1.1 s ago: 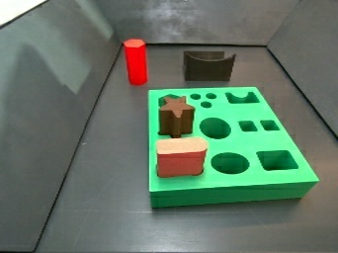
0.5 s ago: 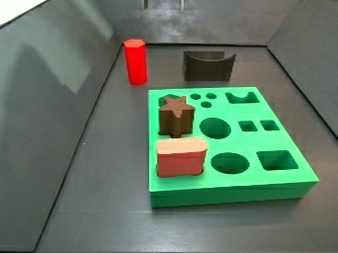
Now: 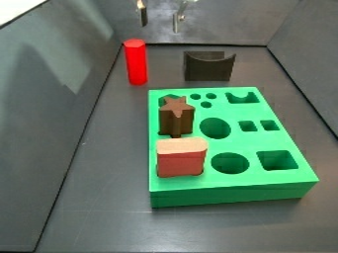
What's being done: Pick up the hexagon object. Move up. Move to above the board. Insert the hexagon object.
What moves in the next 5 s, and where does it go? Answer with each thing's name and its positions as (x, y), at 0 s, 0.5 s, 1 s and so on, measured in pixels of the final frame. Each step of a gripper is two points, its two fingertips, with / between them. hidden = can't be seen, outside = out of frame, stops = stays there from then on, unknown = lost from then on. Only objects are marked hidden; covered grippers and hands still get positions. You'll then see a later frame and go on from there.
red hexagonal prism: (136, 62) (136, 61) (135, 61) (135, 60) (135, 55) (135, 50) (133, 37) (130, 18) (128, 2) hidden hidden
gripper: (177, 31)/(148, 26) (163, 45)/(138, 37) (148, 60)/(127, 50) (138, 64)/(130, 59) (138, 62)/(129, 58) (139, 59)/(130, 54) (138, 40)/(128, 36) (133, 20)/(123, 16) outside outside outside

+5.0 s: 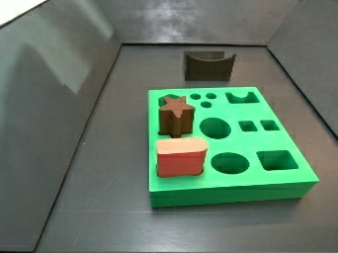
red hexagonal prism: hidden hidden hidden (164, 9) (168, 20) (174, 38) (174, 51) (173, 65) (172, 76) (173, 80) (174, 89)
gripper: outside outside outside outside (184, 18)/(156, 17) (191, 43)/(166, 43) (189, 55)/(166, 54) (187, 64)/(165, 63) (184, 80)/(163, 79) (185, 81)/(164, 80) (186, 89)/(166, 89)

